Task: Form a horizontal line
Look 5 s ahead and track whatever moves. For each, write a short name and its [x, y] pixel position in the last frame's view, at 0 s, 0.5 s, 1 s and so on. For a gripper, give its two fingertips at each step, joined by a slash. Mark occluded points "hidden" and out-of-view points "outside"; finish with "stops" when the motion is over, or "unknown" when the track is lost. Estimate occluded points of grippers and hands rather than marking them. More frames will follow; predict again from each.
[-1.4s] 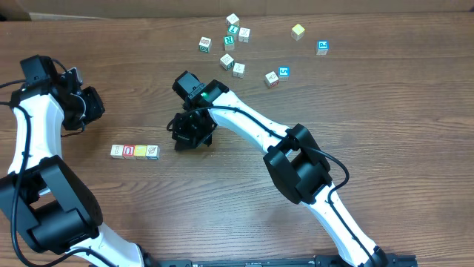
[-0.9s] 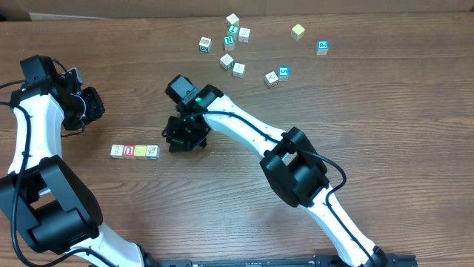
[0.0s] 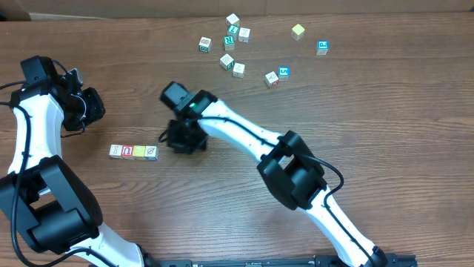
robot's left gripper: [103, 112]/[103, 112] [101, 94]/[106, 93] [100, 127]/[145, 143] [103, 133]/[151, 153] stops
robot's right gripper: [180, 150]/[180, 150] [263, 104]/[263, 104] [301, 91]/[353, 101] [354, 107]/[408, 121] [403, 77]/[454, 103] [408, 100]/[456, 104] [386, 140]/[433, 127] [364, 147]/[405, 135] [343, 146]/[376, 147] [349, 145]/[382, 148] [350, 144]/[383, 148]

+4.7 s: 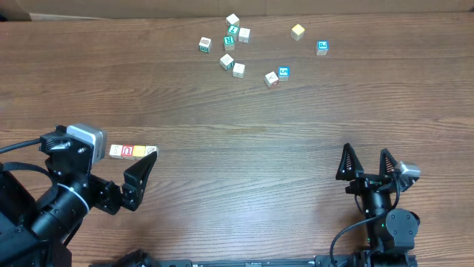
robot's left gripper: [103, 134]/[151, 153] [106, 137]/[154, 156] [151, 150]/[189, 176] [121, 155]/[159, 153] stops

